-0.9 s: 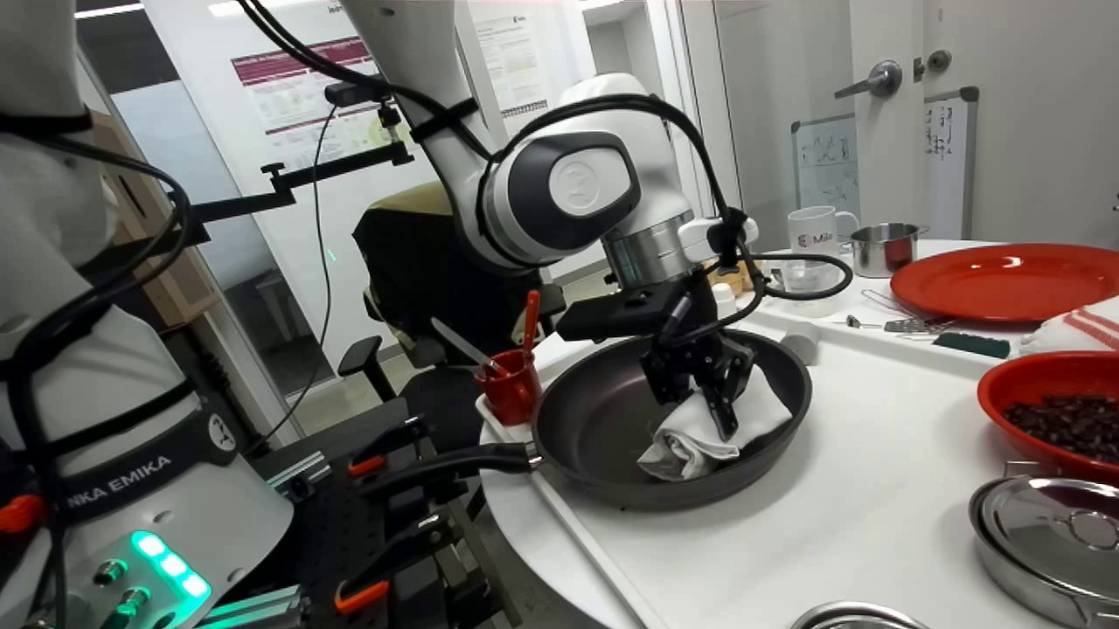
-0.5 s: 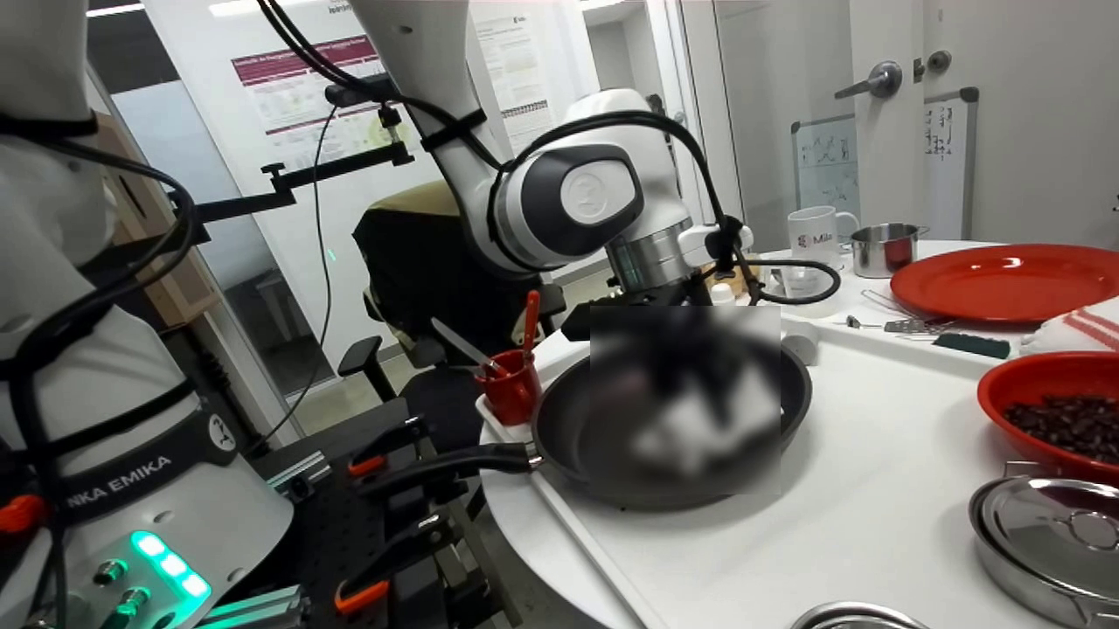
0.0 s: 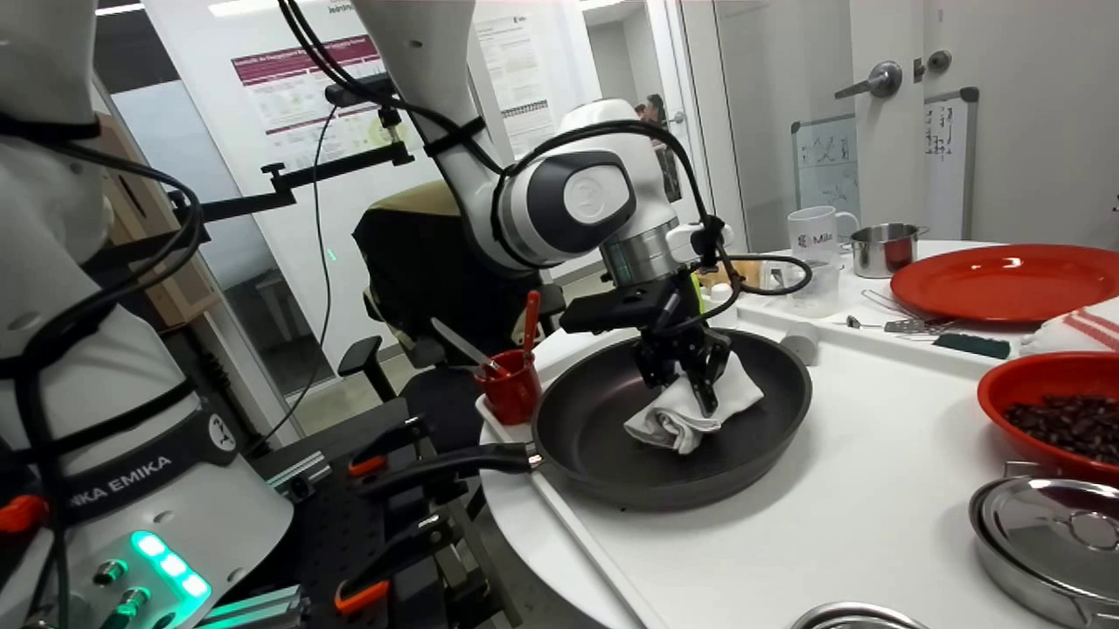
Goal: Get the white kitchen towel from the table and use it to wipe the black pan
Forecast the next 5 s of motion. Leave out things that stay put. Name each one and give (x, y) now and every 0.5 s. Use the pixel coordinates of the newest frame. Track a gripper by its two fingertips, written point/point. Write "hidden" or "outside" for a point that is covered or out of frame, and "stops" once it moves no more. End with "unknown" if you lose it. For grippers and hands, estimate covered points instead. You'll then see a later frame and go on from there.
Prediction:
white kitchen towel: (694, 404) (674, 400) (654, 404) (633, 417) (663, 439) (683, 435) (703, 432) (741, 400) (780, 369) (865, 369) (890, 403)
gripper: (708, 410)/(698, 409) (690, 408)/(680, 407) (671, 410)/(661, 410) (649, 424)/(639, 424) (678, 454)/(666, 454) (715, 444)/(702, 443) (715, 443)/(702, 442) (719, 437)/(706, 436) (787, 386)/(773, 385) (882, 378)/(863, 376) (907, 440)/(888, 435)

